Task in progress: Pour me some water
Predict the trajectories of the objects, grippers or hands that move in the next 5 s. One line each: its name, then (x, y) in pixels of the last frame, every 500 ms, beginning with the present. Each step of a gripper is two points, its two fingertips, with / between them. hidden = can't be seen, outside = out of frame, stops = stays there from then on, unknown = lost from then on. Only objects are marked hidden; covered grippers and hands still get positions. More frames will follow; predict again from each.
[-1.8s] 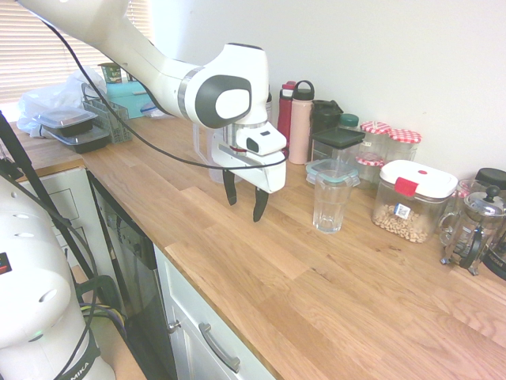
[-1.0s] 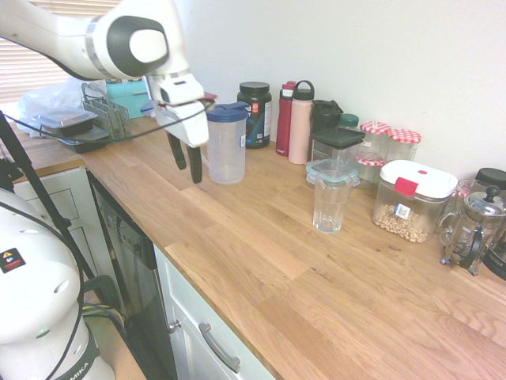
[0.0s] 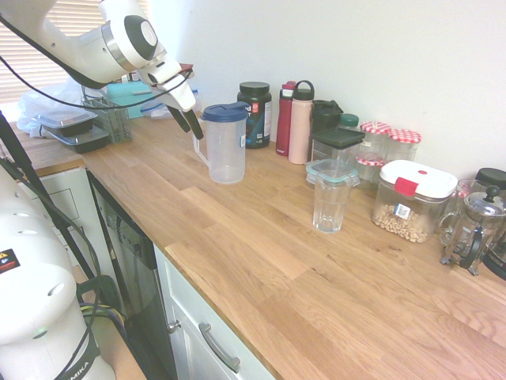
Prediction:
clear plastic pitcher with blue lid: (224, 143) (224, 143) (227, 143) (232, 142) (228, 135) (223, 138) (229, 169) (276, 198) (318, 203) (338, 183) (334, 194)
gripper: (201, 134)/(189, 128) (208, 139)/(196, 132) (214, 136)/(206, 131) (215, 136)/(213, 135) (211, 130)/(210, 129) (198, 125)/(197, 124) (210, 161)/(208, 160) (246, 201)/(242, 200) (314, 183)/(310, 182) (332, 133)/(327, 133) (327, 155)/(323, 155)

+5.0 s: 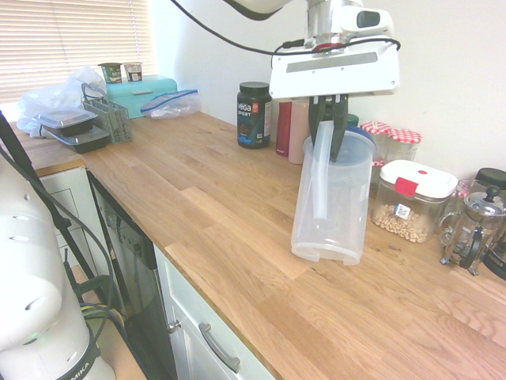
clear plastic pitcher with blue lid: (334, 194) (329, 198) (326, 195) (317, 205) (311, 212) (307, 216) (243, 179) (202, 151) (205, 147) (208, 142) (208, 143)
gripper: (327, 155)/(323, 155) (324, 160)/(320, 160) (319, 157)/(315, 157) (307, 165)/(303, 165) (292, 205)/(288, 204) (287, 211)/(284, 209) (210, 155)/(208, 154) (175, 146)/(174, 145) (190, 126)/(189, 125) (194, 133)/(193, 133) (192, 138)/(190, 137)

